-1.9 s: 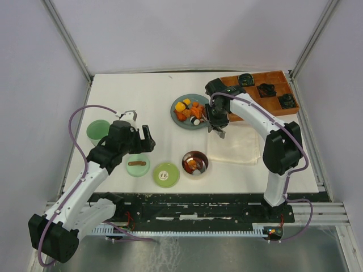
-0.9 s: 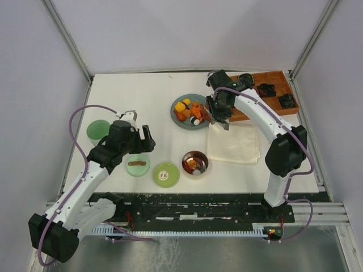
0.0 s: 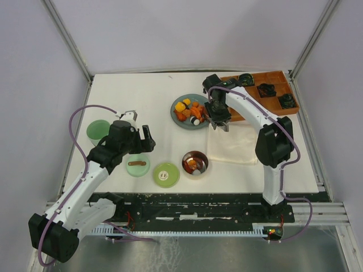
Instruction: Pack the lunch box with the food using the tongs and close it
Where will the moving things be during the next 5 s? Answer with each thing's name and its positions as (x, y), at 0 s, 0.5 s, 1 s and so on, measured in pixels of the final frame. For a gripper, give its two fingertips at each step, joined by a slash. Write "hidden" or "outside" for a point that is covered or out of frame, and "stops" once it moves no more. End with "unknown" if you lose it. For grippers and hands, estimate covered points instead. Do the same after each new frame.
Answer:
metal tongs: (216, 121) (217, 121) (221, 122) (214, 145) (213, 159) (211, 164) (219, 149) (227, 132) (224, 122) (216, 120) (213, 124)
small red food piece: (205, 115) (206, 114) (207, 113) (196, 140) (193, 157) (191, 163) stops
robot's right gripper: (215, 128)/(222, 126) (217, 127)/(221, 126) (218, 126)/(222, 126) (212, 153)/(216, 152) (217, 170)/(221, 168) (208, 174)/(213, 171) (213, 160)/(220, 156) (227, 135)/(235, 134) (221, 129)/(229, 128) (211, 124)/(218, 123) (210, 130)/(216, 129)

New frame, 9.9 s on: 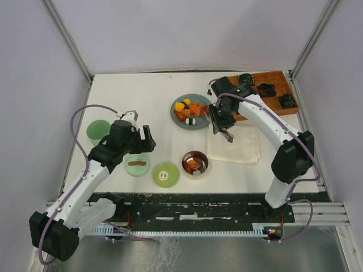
metal tongs: (217, 126) (217, 149) (222, 166) (221, 174) (217, 177) (221, 168) (223, 159) (220, 144) (217, 129) (215, 118) (216, 120)
reddish meat slice: (204, 113) (201, 135) (205, 154) (200, 166) (196, 170) stops
robot's right gripper: (215, 132)/(220, 131) (215, 156)/(220, 154) (221, 175)/(226, 172) (220, 182)/(226, 179) (216, 185)/(221, 182) (216, 182)/(223, 178) (223, 163)/(232, 158) (241, 134)/(250, 133) (216, 127)/(224, 127) (210, 125)/(218, 124) (213, 126)/(220, 125)

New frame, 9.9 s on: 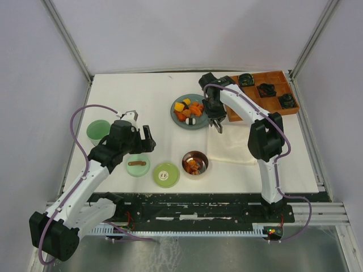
metal tongs: (214, 119) (214, 120) (223, 124) (219, 163) (218, 173) (222, 168) (223, 158) (226, 141) (220, 122) (214, 117) (211, 116)
brown sausage: (205, 108) (206, 107) (211, 108) (197, 144) (197, 159) (201, 163) stops
robot's right gripper: (212, 125)/(218, 123) (214, 126)/(218, 125) (220, 131)/(224, 131) (217, 170)/(220, 169) (215, 182)/(219, 181) (216, 176)/(223, 175) (218, 166)/(225, 164) (226, 145)/(233, 145) (215, 127)/(222, 127) (208, 120)/(215, 121) (204, 119)/(210, 121)

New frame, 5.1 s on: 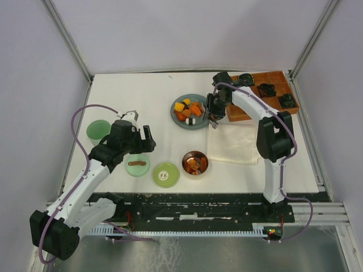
metal tongs: (210, 116) (215, 117) (217, 115) (208, 109) (214, 113) (214, 115) (214, 117) (213, 122) (216, 120) (217, 123) (216, 144)
orange shrimp piece: (200, 109) (206, 112) (206, 114) (206, 116) (206, 115) (205, 114) (205, 115) (206, 115) (208, 111) (203, 112) (198, 132)
robot's right gripper: (204, 120)/(209, 121) (211, 121)/(215, 122) (212, 119)/(218, 120) (204, 113)/(211, 113) (211, 118)/(219, 117) (211, 121)/(219, 120) (211, 123)/(218, 123) (210, 126)/(215, 126) (214, 122)/(217, 122) (213, 126)/(216, 126) (209, 165)/(213, 165)

